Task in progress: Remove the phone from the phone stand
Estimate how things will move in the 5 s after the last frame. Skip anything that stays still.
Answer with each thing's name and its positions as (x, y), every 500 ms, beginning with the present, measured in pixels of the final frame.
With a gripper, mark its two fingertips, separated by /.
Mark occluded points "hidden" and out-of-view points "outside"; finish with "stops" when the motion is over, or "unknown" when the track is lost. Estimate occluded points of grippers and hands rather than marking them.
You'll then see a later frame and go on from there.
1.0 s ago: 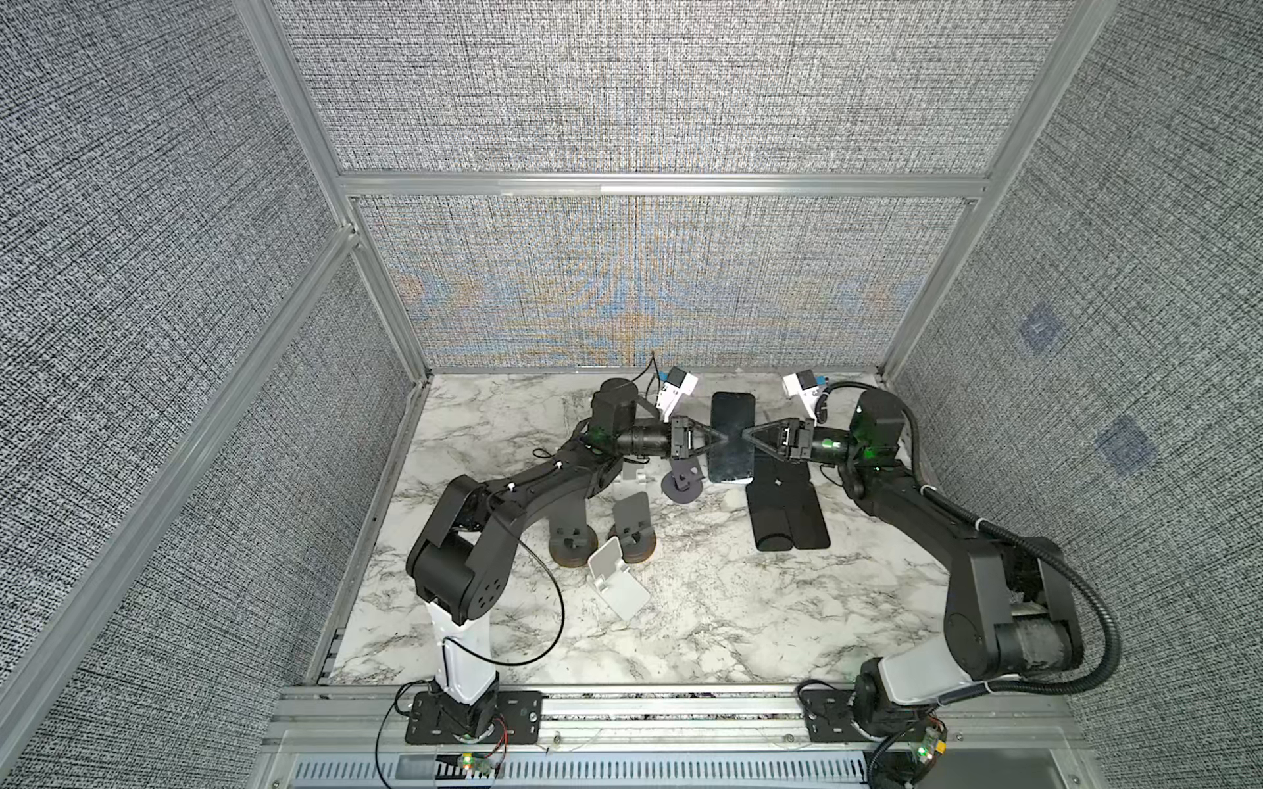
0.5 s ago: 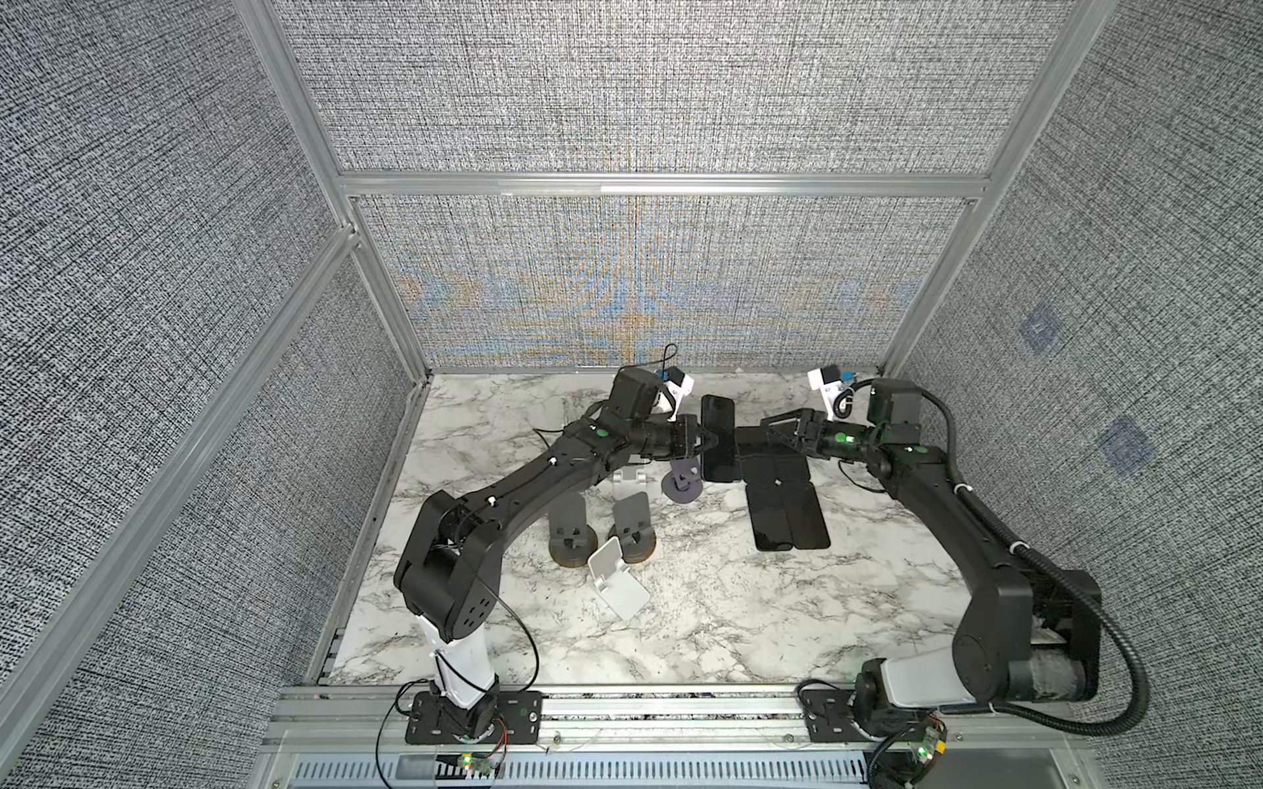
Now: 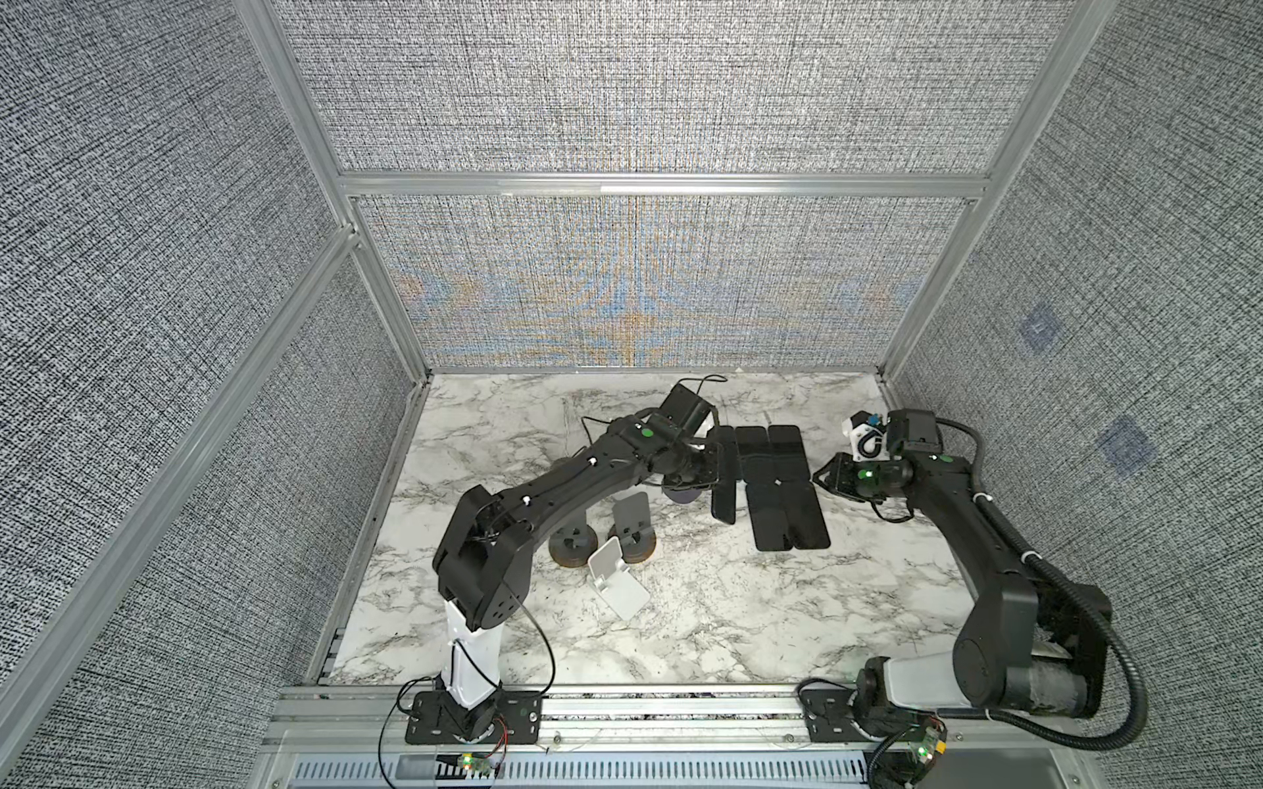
black phone: (724, 475) (726, 501) (730, 513) (736, 517) (742, 520) (740, 523) stops
robot's left gripper: (719, 480)/(723, 479) (726, 501)/(730, 501) (727, 510)/(731, 509) (731, 518)/(735, 517) (739, 519)/(743, 518) (730, 524)/(741, 521) (718, 529)/(737, 524) (716, 526)/(736, 521) (714, 518)/(734, 513) (716, 500)/(737, 497) (678, 444)/(705, 445)
robot's right gripper: (813, 477)/(821, 480) (838, 506)/(839, 507) (837, 505)/(839, 506) (834, 505)/(842, 508) (829, 505)/(843, 510) (826, 506)/(843, 513) (832, 508)/(841, 511) (821, 505)/(829, 508) (822, 499)/(832, 502) (794, 520)/(804, 522) (734, 577)/(742, 578)

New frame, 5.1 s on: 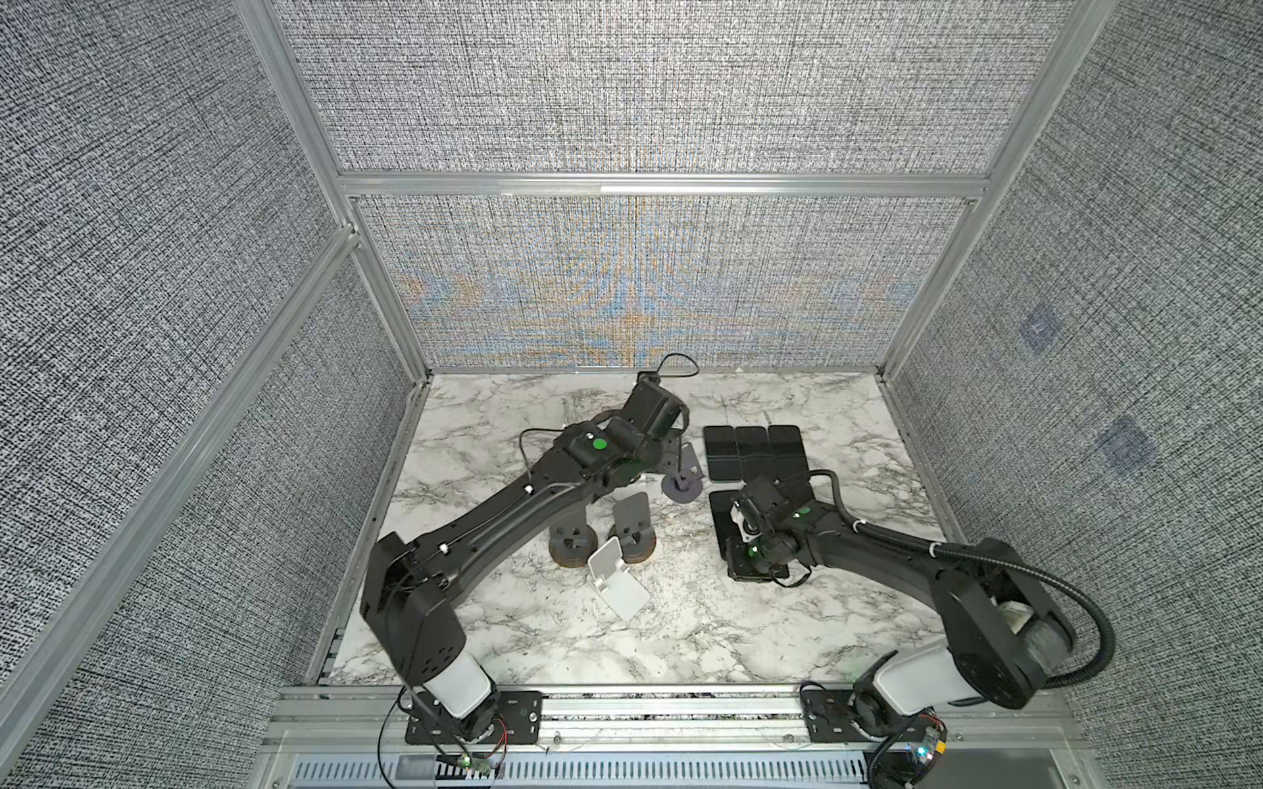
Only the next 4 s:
robot's left gripper: (646, 443)/(676, 444) (560, 459)/(595, 455) (508, 454)/(559, 449) (448, 470)/(500, 464) (455, 466)/(506, 462) (463, 470)/(512, 467) (446, 485)/(496, 476) stops
robot's right gripper: (728, 574)/(737, 574) (722, 555)/(730, 556) (752, 501)/(785, 504) (804, 492)/(854, 498) (802, 487)/(852, 489) (787, 487)/(836, 484) (794, 475)/(843, 475) stops

